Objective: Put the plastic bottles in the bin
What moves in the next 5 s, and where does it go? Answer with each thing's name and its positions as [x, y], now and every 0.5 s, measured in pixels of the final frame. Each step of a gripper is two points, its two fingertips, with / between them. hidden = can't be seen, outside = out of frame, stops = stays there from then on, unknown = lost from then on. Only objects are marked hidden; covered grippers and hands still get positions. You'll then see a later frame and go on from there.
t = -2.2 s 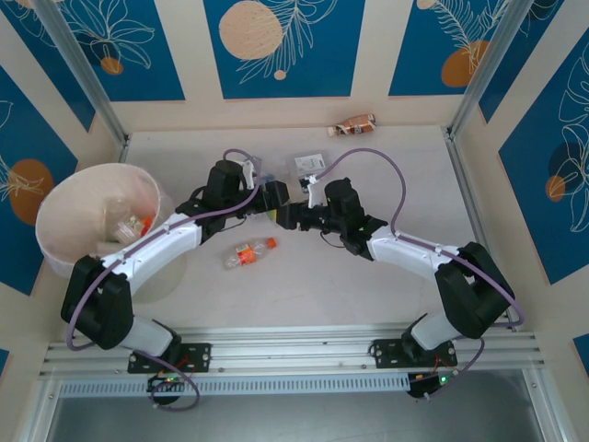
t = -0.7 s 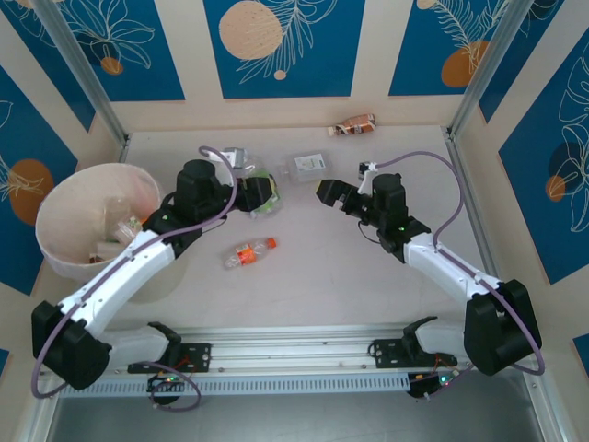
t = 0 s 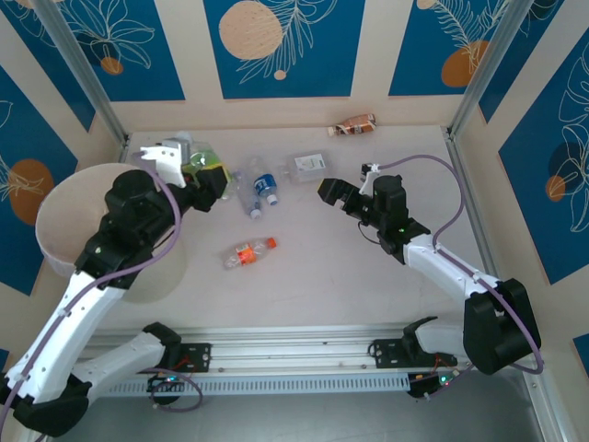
green-label plastic bottle: [205, 166] [147, 168] hidden hidden hidden [134, 214] hidden [134, 214] stops
robot's left gripper: [203, 161]/[222, 164] [141, 163]/[165, 161] [82, 175]/[106, 166] [96, 207]/[115, 192] [85, 213]/[103, 177] [114, 179]/[136, 150] [223, 178]/[257, 187] [238, 226]/[262, 251] [233, 244]/[252, 271] [241, 249]/[256, 273] [247, 257]/[255, 273]
robot's right gripper: [321, 184]/[342, 193] [316, 186]/[338, 194] [312, 187]/[336, 193] [308, 183]/[332, 188] [307, 187]/[331, 191] [308, 188]/[333, 194] [316, 187]/[340, 196] stops

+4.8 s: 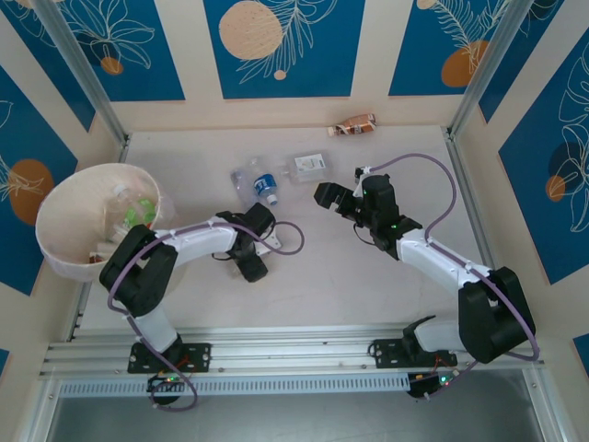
orange-capped plastic bottle: [248, 253] [249, 253] [246, 231] [242, 208] [193, 198] [144, 188] [96, 179] hidden hidden [91, 237] [98, 250]
robot's left gripper: [244, 253]/[255, 273] [249, 252]/[256, 265] [255, 232]/[264, 245] [248, 203]/[262, 213] [240, 183]/[255, 192] [171, 158]/[192, 160] [83, 174]/[103, 161] [80, 197]/[87, 179] [82, 213]/[83, 174] [90, 193]/[96, 153] [179, 141]/[214, 121]

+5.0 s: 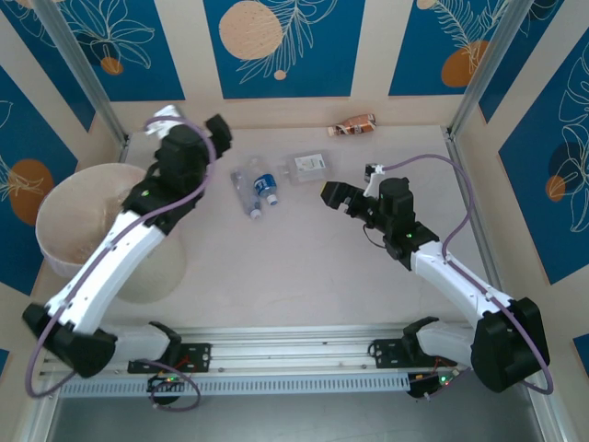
slim clear bottle with white cap: [246, 192] [246, 192] [246, 192] [244, 194] [242, 191] [241, 177] [238, 166] [195, 156] [155, 155] hidden hidden
robot's left gripper: [178, 141]/[212, 121] [235, 164]/[270, 160] [226, 188]/[253, 180] [232, 201]/[255, 194] [236, 201]/[250, 197] [239, 181]/[251, 178] [241, 167]/[253, 165] [203, 150]/[217, 150] [121, 168]/[141, 164] [96, 198]/[114, 191] [112, 199]/[148, 183]
robot's right gripper: [325, 186]/[347, 192] [332, 189]/[355, 196] [337, 194]/[362, 202] [338, 194]/[362, 202] [338, 195]/[362, 203] [336, 195]/[361, 203] [325, 195]/[346, 198] [307, 200]/[329, 198] [302, 193]/[325, 191] stops

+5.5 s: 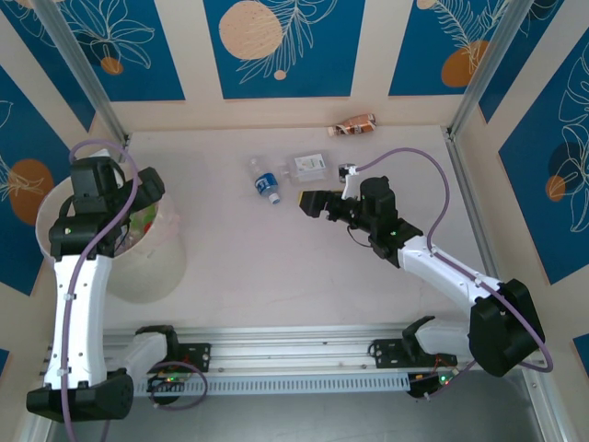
blue-label plastic bottle: [263, 180] [263, 180] [263, 180] [263, 180] [263, 179] [260, 179] [259, 180] [258, 180] [255, 175] [244, 157] [223, 151]
robot's left gripper: [112, 197]/[150, 179] [143, 181]/[177, 169] [207, 164]/[243, 163] [237, 170]/[271, 168] [250, 174]/[280, 167] [239, 183]/[264, 170] [247, 182]/[266, 172] [251, 180]/[265, 173] [251, 174]/[265, 168] [252, 148]/[265, 144] [225, 134]/[240, 135]
robot's right gripper: [301, 194]/[323, 193] [302, 194]/[325, 193] [306, 191]/[331, 190] [319, 192]/[345, 195] [329, 195]/[355, 199] [339, 200]/[366, 204] [341, 201]/[368, 206] [340, 201]/[367, 206] [338, 202]/[365, 207] [336, 196]/[361, 200] [333, 195]/[358, 199]

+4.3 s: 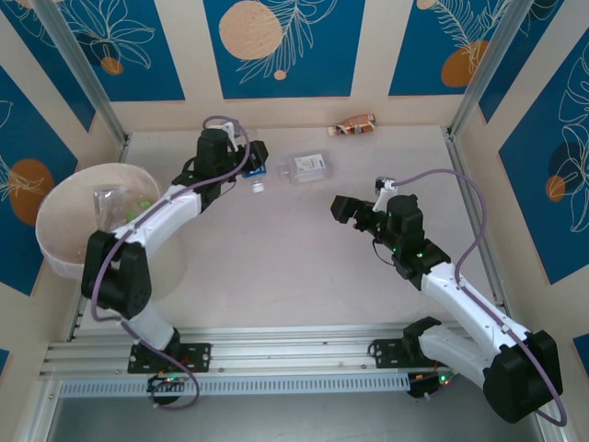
blue-label plastic bottle: [252, 159] [231, 153] [201, 157] hidden hidden [66, 193] hidden hidden hidden [87, 222] [87, 222]
robot's left gripper: [251, 153]/[264, 149] [245, 136]/[258, 135] [204, 139]/[222, 141] [122, 159]/[148, 158] [69, 190]/[95, 187] [48, 215]/[74, 210] [23, 196]/[71, 181] [75, 178]/[118, 161] [191, 154]/[230, 154] [233, 163]/[266, 166] [235, 170]/[267, 176]
robot's right gripper: [336, 198]/[362, 202] [335, 195]/[360, 199] [327, 197]/[351, 199] [313, 192]/[338, 190] [304, 187]/[327, 185] [301, 185]/[324, 183] [302, 185]/[325, 184] [314, 184]/[338, 189] [339, 181]/[363, 195] [339, 172]/[362, 191] [317, 151]/[341, 167]

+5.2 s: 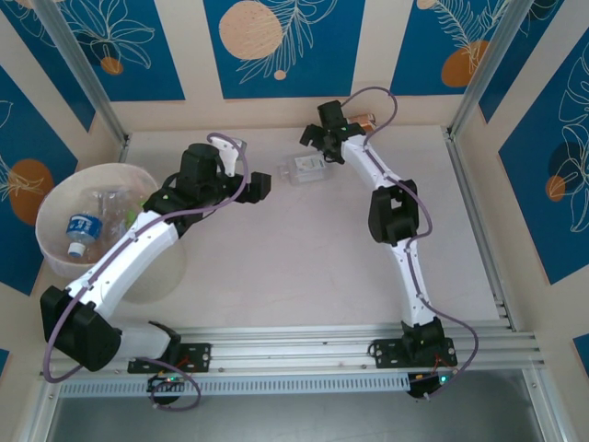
square clear bottle with white label: [306, 168] [306, 180] [303, 200] [301, 219] [302, 224] [304, 222] [300, 220] [287, 203] [258, 184] [204, 171] [132, 162]
robot's left gripper: [236, 171]/[267, 178] [241, 174]/[272, 183] [272, 194]/[299, 209] [300, 204]/[317, 228] [309, 205]/[320, 232] [318, 203]/[328, 224] [310, 204]/[322, 225] [295, 172]/[315, 195] [256, 156]/[284, 176] [199, 143]/[235, 158] [101, 136]/[145, 138]
robot's right gripper: [309, 140]/[334, 153] [305, 163]/[331, 164] [309, 187]/[338, 186] [356, 184]/[383, 200] [371, 183]/[397, 201] [382, 186]/[408, 206] [383, 187]/[410, 207] [369, 175]/[393, 192] [334, 178]/[360, 179] [313, 182]/[338, 173] [307, 181]/[332, 174]

